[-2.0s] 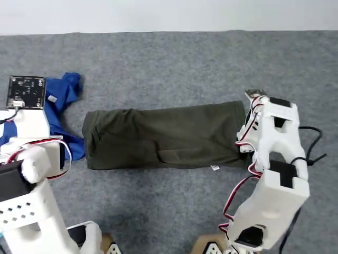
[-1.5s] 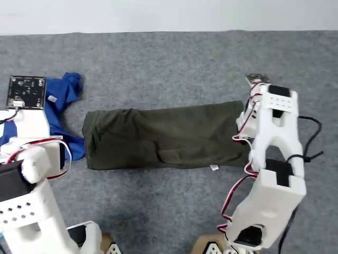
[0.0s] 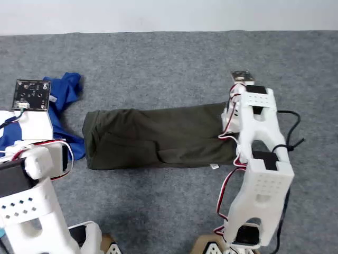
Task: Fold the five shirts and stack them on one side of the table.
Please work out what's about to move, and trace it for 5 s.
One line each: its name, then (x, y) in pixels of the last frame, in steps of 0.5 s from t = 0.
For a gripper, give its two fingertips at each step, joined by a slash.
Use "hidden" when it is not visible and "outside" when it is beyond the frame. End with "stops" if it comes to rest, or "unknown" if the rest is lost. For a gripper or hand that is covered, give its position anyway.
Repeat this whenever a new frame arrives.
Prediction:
dark olive green shirt: (168, 138) (166, 137) (161, 137) (149, 138) (137, 138) (127, 139) (126, 138) stops
left gripper: (53, 156)/(62, 156) (53, 156)/(62, 156) (50, 157)/(59, 157) (36, 166)/(45, 164) (22, 175)/(30, 171) (11, 183)/(19, 177) (11, 183)/(20, 177) (11, 183)/(20, 177) (12, 183)/(20, 177) (12, 183)/(20, 177) (24, 176)/(33, 172)
right gripper: (232, 131)/(240, 131) (229, 124)/(235, 124) (220, 119)/(225, 119) (189, 120)/(194, 119) (159, 121)/(163, 119) (132, 122)/(136, 120) (119, 125)/(123, 122) (106, 128)/(110, 125) (101, 132)/(105, 129) (93, 134)/(99, 126) (114, 121)/(122, 112)

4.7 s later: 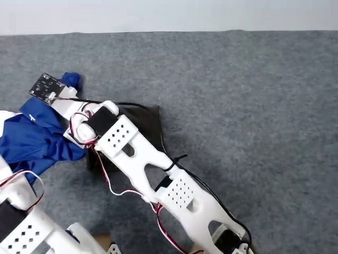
left gripper: (12, 183)/(20, 177) (32, 171)/(41, 168) (53, 155)/(63, 154) (78, 139)/(84, 134) (91, 143)/(94, 133) (85, 148)/(87, 140) (89, 146)/(91, 141) (88, 153)/(91, 148) (82, 156)/(84, 148) (70, 141)/(74, 133) (34, 144)/(43, 141)
right gripper: (89, 134)/(96, 124) (131, 111)/(140, 103) (176, 98)/(187, 92) (221, 126)/(232, 123) (238, 147)/(248, 145) (239, 154)/(249, 152) (239, 154)/(249, 152) (239, 154)/(249, 152) (239, 154)/(249, 152) (228, 146)/(238, 144) (192, 123)/(203, 119)

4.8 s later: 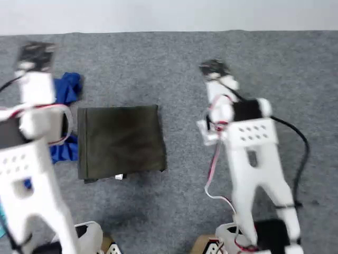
left gripper: (50, 130)/(59, 127) (18, 161)/(27, 157) (16, 170)/(25, 166) (16, 170)/(25, 166) (17, 170)/(26, 166) (17, 170)/(26, 166) (33, 165)/(42, 162) (54, 158)/(63, 156) (77, 147)/(78, 137) (89, 142)/(90, 129) (85, 146)/(87, 133)
right gripper: (212, 134)/(222, 132) (169, 112)/(180, 107) (155, 111)/(165, 106) (163, 112)/(168, 109) (165, 121)/(170, 119) (167, 130)/(171, 128) (161, 131)/(168, 128) (154, 130)/(163, 126) (193, 114)/(203, 112) (224, 115)/(234, 115) (232, 118)/(242, 118)

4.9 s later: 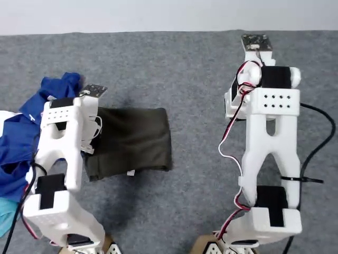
dark olive green shirt: (127, 141) (127, 141) (127, 141) (126, 141) (126, 141) (126, 141) (126, 141) (126, 141) (126, 141) (135, 140) (158, 137)
left gripper: (86, 147)/(88, 133) (81, 141)/(83, 133) (92, 143)/(94, 133) (86, 142)/(88, 134) (59, 134)/(64, 126) (33, 125)/(41, 119) (24, 137)/(32, 131) (21, 148)/(29, 144) (25, 155)/(34, 151) stops
right gripper: (232, 118)/(242, 118) (232, 118)/(242, 118) (232, 118)/(242, 118) (232, 118)/(242, 118) (215, 126)/(226, 126) (198, 135)/(209, 134) (167, 132)/(180, 131) (148, 130)/(161, 130) (149, 131)/(158, 131) (160, 130)/(166, 129) (185, 126)/(190, 125)

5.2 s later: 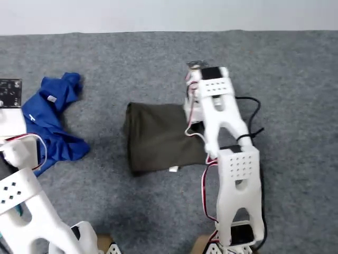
dark olive green shirt: (167, 137) (181, 126) (178, 119) (178, 117) (178, 117) (178, 117) (178, 117) (178, 117) (175, 117) (176, 116) (223, 124)
left gripper: (25, 155)/(34, 151) (27, 159)/(36, 156) (29, 164)/(38, 161) (35, 174)/(44, 171) (37, 176)/(45, 174) (39, 177)/(47, 175) (42, 179)/(50, 177) stops
right gripper: (195, 124)/(200, 123) (206, 109)/(210, 106) (195, 98)/(199, 94) (194, 91)/(201, 84) (201, 89)/(211, 86) (198, 100)/(210, 102) (194, 108)/(207, 114) (190, 112)/(204, 118) (185, 115)/(192, 118) (189, 117)/(194, 118) (240, 119)/(244, 121)

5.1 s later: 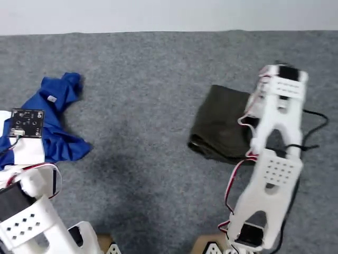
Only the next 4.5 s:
dark olive green shirt: (234, 125) (283, 139) (312, 153) (331, 163) (333, 166) stops
right gripper: (252, 120)/(257, 122) (306, 134)/(310, 138) outside outside outside outside outside (302, 153)/(306, 158) (312, 137)/(316, 141) (299, 148)/(304, 152)

